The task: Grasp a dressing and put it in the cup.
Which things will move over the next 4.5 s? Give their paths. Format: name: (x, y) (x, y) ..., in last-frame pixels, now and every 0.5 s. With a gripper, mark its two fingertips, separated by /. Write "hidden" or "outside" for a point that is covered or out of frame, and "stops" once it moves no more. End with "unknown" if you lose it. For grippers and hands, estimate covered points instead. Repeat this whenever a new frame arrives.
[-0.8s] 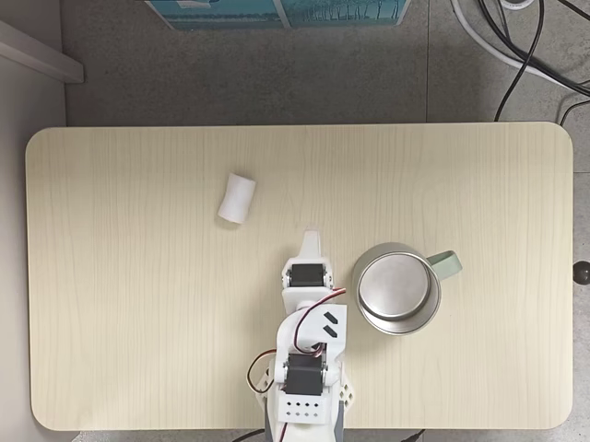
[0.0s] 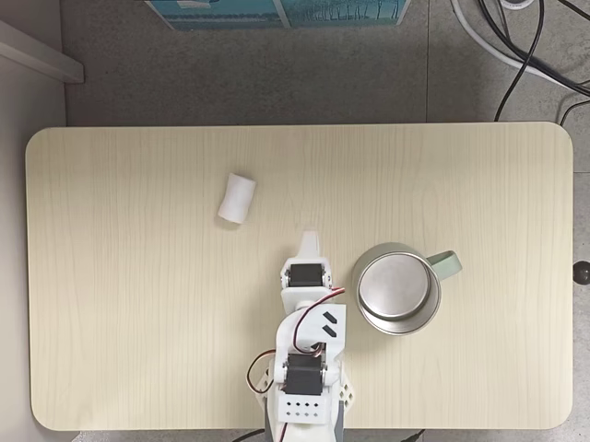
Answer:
white gauze roll: (237, 198) (237, 198) (237, 198) (237, 198) hidden hidden hidden hidden (392, 265) (410, 290)
white robot gripper: (311, 231)/(311, 236) (305, 240)/(308, 242) (264, 217)/(282, 224) (229, 199)/(262, 210) (221, 200)/(257, 208) (230, 197)/(259, 204) (246, 196)/(274, 201) (300, 212)/(326, 216) (381, 254)/(406, 257) (403, 279)/(428, 280)

